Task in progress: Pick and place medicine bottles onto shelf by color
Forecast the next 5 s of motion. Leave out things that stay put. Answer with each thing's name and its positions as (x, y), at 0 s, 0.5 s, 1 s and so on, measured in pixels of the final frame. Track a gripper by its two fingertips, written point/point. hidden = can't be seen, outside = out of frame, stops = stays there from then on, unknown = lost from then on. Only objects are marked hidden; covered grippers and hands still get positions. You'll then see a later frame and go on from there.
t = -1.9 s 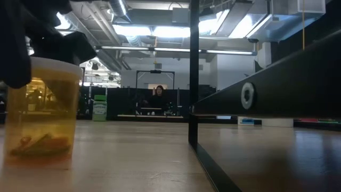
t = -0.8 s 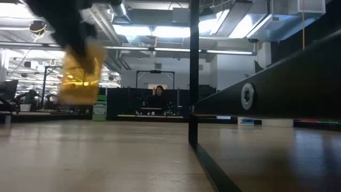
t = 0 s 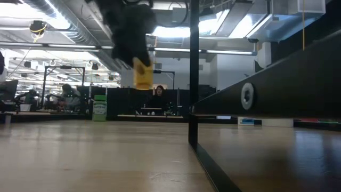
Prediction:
orange pill bottle with white cap: (143, 72) (154, 88) (166, 104) (170, 110) (170, 110) (170, 110) (170, 114) stops
robot's left gripper: (144, 72)/(149, 65) (172, 95)/(178, 90) (171, 107)/(177, 104) (170, 108)/(178, 103) (170, 108)/(178, 103) (170, 108)/(179, 103) (170, 108)/(179, 102) (170, 100)/(181, 93) (158, 70)/(164, 60) (132, 1)/outside outside

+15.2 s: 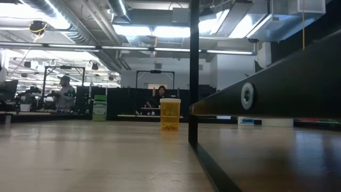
clear bottle with white cap: hidden hidden hidden hidden hidden (172, 1) (188, 2) (219, 2) (265, 1) (305, 9) (318, 39)
robot's right gripper: outside outside outside outside outside outside outside outside outside outside (339, 2)/(320, 26)

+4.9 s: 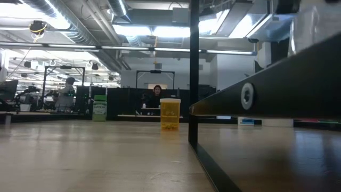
clear bottle with white cap: (316, 36) (322, 52) (323, 51) (324, 50) (324, 51) (328, 57) (331, 57) (334, 56) stops
robot's left gripper: outside outside outside outside outside outside outside outside outside outside (135, 7)/outside
robot's right gripper: outside/(316, 16) outside/(323, 38) outside/(323, 38) outside/(321, 38) outside/(318, 38) outside/(325, 35) outside/(322, 35) outside/(320, 35) outside/(310, 9) outside outside

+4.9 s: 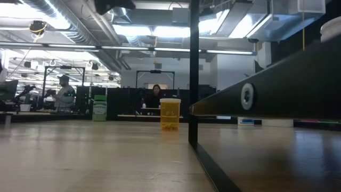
robot's left gripper: (136, 4)/outside (126, 39)/(132, 31) (102, 60)/(111, 57) (94, 74)/(103, 72) (95, 76)/(103, 74) (97, 75)/(106, 73) (107, 70)/(106, 64) (109, 68)/(102, 65) (103, 74)/(97, 73) stops
robot's right gripper: outside (202, 13)/(200, 23) (194, 23)/(191, 32) (183, 32)/(180, 40) (197, 65)/(186, 72) (186, 65)/(175, 69) (186, 65)/(175, 69) (185, 66)/(174, 70) (181, 68)/(172, 70) (178, 68)/(169, 69) (179, 66)/(167, 68)

